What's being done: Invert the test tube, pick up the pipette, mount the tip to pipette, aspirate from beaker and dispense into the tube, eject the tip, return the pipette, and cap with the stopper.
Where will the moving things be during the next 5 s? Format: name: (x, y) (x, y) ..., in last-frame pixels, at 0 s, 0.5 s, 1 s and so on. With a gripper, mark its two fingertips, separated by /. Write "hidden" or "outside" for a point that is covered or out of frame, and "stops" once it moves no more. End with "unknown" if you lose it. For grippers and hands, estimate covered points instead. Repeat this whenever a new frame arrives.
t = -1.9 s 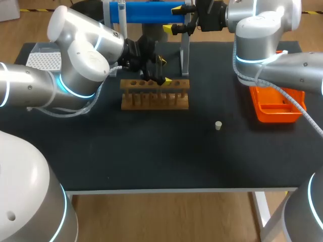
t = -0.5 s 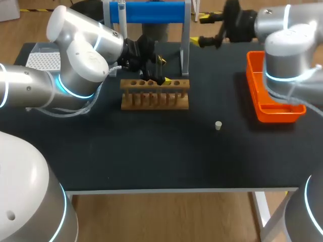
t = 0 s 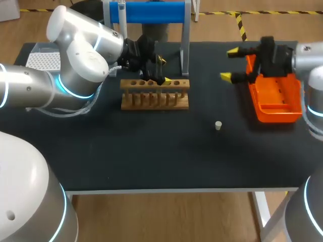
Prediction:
robot's right gripper: (220, 75)/(225, 56) (231, 104)/(236, 86) (223, 119)/(231, 101) (218, 124)/(228, 107) (216, 130)/(228, 113) (215, 133)/(227, 117) (214, 135)/(226, 119) (212, 134)/(224, 118) (211, 132)/(221, 119) (212, 128)/(219, 120) (212, 127)/(218, 121)

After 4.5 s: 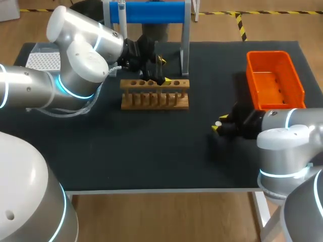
small white stopper: (218, 126) (218, 125) (218, 125) (218, 125) (216, 118) (216, 107) (219, 91) (217, 78) (206, 68) (194, 59) (182, 53)
robot's right gripper: (212, 128)/(219, 120) (212, 127)/(218, 121) (212, 127)/(218, 121) (212, 126)/(217, 121) (213, 124)/(215, 121) (210, 105)/(212, 101) (212, 82)/(214, 78) (217, 82)/(218, 78) (208, 74)/(209, 70) (189, 59)/(190, 55) (174, 50)/(174, 46)

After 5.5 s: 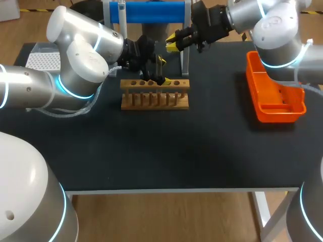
small white stopper: (170, 47) (166, 48) (163, 50) (162, 52) (161, 53) stops
robot's right gripper: (165, 48)/(165, 45) (161, 49)/(161, 45) (159, 51)/(158, 48) (157, 54)/(157, 50) (157, 55)/(156, 52) stops

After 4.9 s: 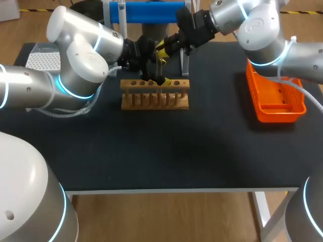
robot's right gripper: (155, 55)/(155, 52) (155, 55)/(155, 52) (155, 53)/(155, 50) (155, 56)/(155, 53) (155, 59)/(155, 56) (160, 63)/(159, 50) (167, 65)/(165, 46) (165, 56)/(163, 47) (158, 50)/(158, 50) (156, 51)/(156, 51) (155, 53)/(155, 53)

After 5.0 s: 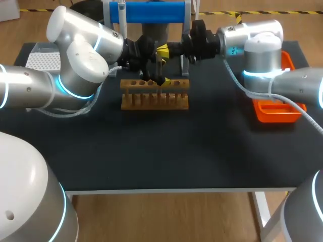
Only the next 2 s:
robot's right gripper: (155, 53)/(155, 53) (155, 53)/(155, 53) (160, 49)/(159, 43) (176, 57)/(174, 39) (188, 73)/(187, 54)

